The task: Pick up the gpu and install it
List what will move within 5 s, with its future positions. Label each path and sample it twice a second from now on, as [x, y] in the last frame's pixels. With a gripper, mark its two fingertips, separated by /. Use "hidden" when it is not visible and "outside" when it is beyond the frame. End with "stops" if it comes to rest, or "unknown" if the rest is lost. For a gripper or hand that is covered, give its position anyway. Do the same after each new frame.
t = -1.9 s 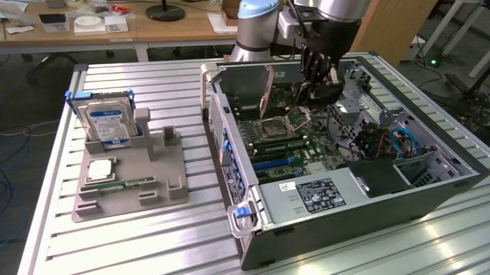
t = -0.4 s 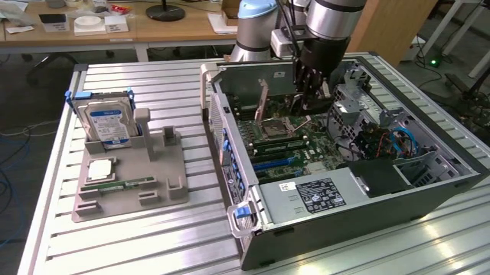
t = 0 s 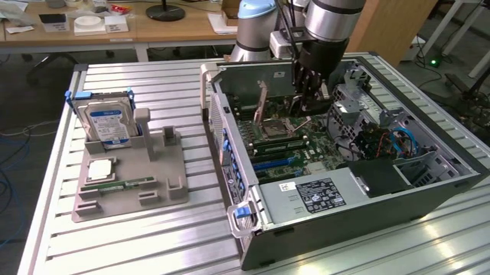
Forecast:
graphics card with metal bracket: [295, 108] [292, 110] [290, 113] [288, 115] [288, 118] [289, 122] [286, 126] [283, 130] [283, 133] [281, 136] [279, 138]
gripper: [297, 109]/[300, 115] [294, 111]/[297, 117] [295, 114]/[299, 121] [293, 116]/[296, 123] [293, 119]/[296, 126] [294, 123]/[297, 129] [293, 126]/[296, 133] [289, 129]/[292, 136] [289, 132]/[293, 139] [287, 135]/[291, 142] [285, 137]/[288, 144]

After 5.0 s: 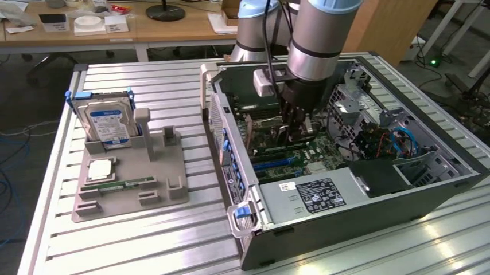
graphics card with metal bracket: [279, 138] [280, 141] [279, 143] [277, 145] [276, 147] [276, 149] [275, 150] [274, 152] [273, 153] stops
gripper: [285, 137]/[288, 144] [286, 140]/[289, 147] [284, 142]/[287, 149] [283, 145]/[286, 152] [281, 147]/[284, 154] [281, 149]/[283, 156] [279, 151]/[282, 157] [278, 152]/[281, 159] [277, 153]/[279, 160] stops

